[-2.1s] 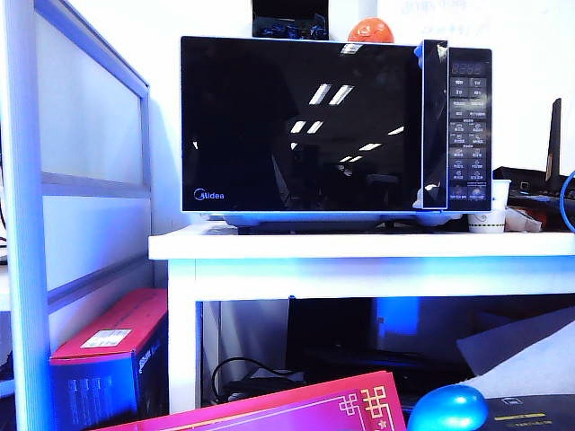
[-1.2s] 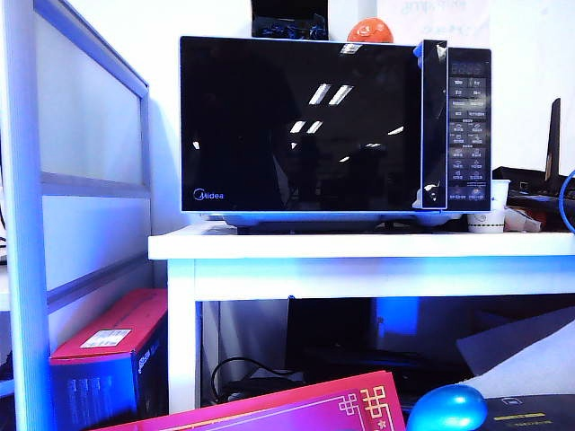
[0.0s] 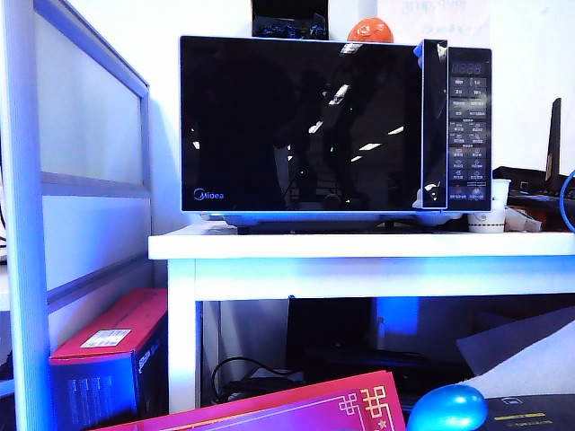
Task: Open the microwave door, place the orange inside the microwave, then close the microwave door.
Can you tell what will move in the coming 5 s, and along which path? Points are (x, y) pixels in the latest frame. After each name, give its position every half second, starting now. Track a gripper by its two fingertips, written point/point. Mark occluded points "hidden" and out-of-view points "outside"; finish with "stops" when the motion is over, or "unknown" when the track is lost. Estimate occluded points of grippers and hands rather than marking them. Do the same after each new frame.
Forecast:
robot's right gripper: outside outside outside (413, 23)/(465, 33) (409, 33)/(463, 38) (402, 65)/(454, 70) (414, 77)/(442, 80) (415, 78)/(440, 80) (424, 57)/(449, 59) (405, 49)/(456, 55) (401, 70)/(453, 75)

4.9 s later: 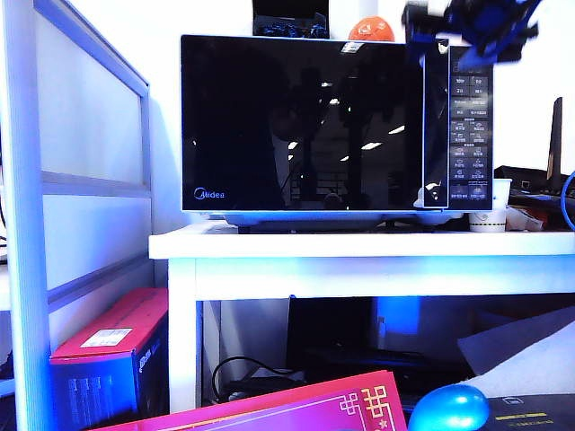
robot's right gripper: (402, 60)/(454, 66) (401, 87)/(453, 91) (416, 88)/(443, 89) (416, 89)/(443, 90) (421, 84)/(449, 85) (420, 85)/(448, 86) (424, 72)/(453, 74) (413, 63)/(467, 66) (405, 79)/(457, 82) (404, 79)/(456, 82) (415, 81)/(435, 82)

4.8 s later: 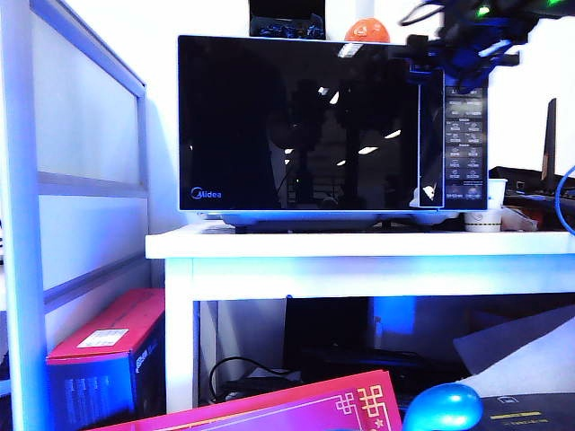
black microwave door: (314, 124) (320, 123) (322, 122) (318, 122) (320, 119) (322, 117) stops
robot's right gripper: (415, 81)/(437, 82) (421, 80)/(441, 81) (422, 72)/(444, 74) (389, 37)/(439, 49) (390, 19)/(439, 36) outside (466, 40)/(466, 40) (449, 34)/(450, 34) outside (453, 44)/(454, 43) (437, 13)/(438, 13)

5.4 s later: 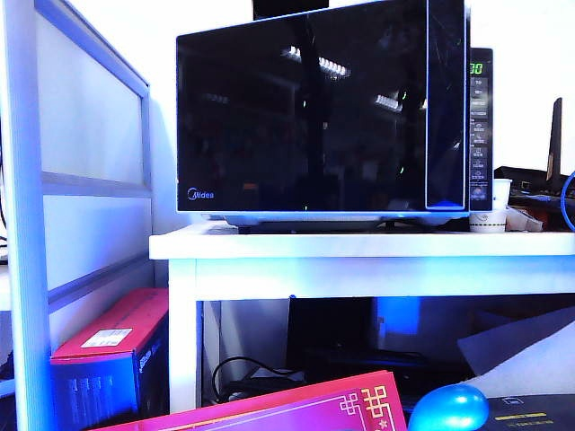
black microwave door: (326, 110) (325, 109) (322, 108) (313, 105) (306, 104) (298, 103) (291, 102) (293, 101) (281, 100) (235, 100) (109, 101)
robot's left gripper: outside outside outside outside outside outside outside (288, 9)/(288, 9) (278, 17)/(278, 17) (267, 17)/(267, 17) (245, 19)/(245, 19)
robot's right gripper: outside (453, 7)/(454, 7) (423, 4)/(424, 4) outside outside outside outside outside outside outside outside

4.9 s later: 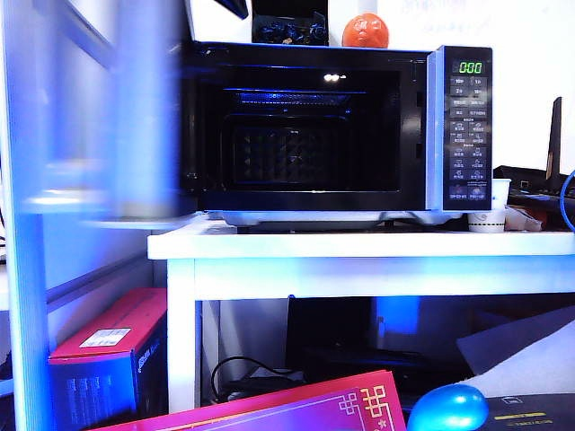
black microwave door: (130, 101) (98, 102) (110, 101) (104, 101) (104, 101) (106, 101) (108, 101) stops
orange: (367, 34) (367, 34) (367, 34) (367, 34) (367, 34) (367, 34) (369, 33) (372, 31) hidden hidden (396, 27)
robot's right gripper: outside outside outside (340, 7)/(385, 8) (341, 22)/(385, 21) (339, 34)/(383, 33) (343, 35)/(378, 32) outside outside outside (365, 27)/(399, 26)

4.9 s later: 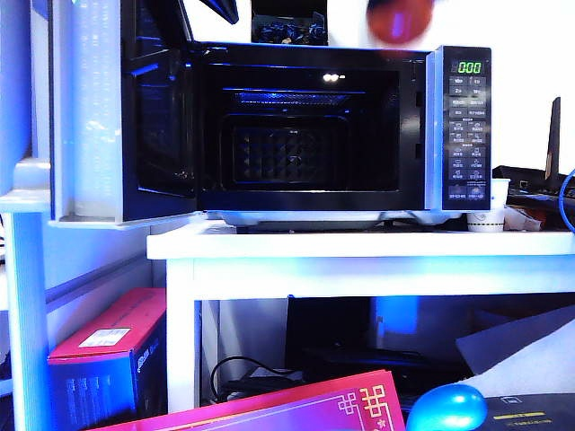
orange: (399, 14) (371, 93) (342, 128) (333, 151) (328, 161) (317, 158) (306, 160) (302, 166) (301, 167) (301, 169) (303, 171)
robot's right gripper: (366, 13)/(400, 13) (329, 106)/(357, 91) (316, 128)/(342, 112) (309, 162)/(336, 142) (302, 166)/(331, 145) (293, 156)/(321, 136) (284, 161)/(311, 141) (280, 167)/(307, 150) (280, 170)/(307, 153) (279, 170)/(307, 154) (272, 172)/(306, 153)

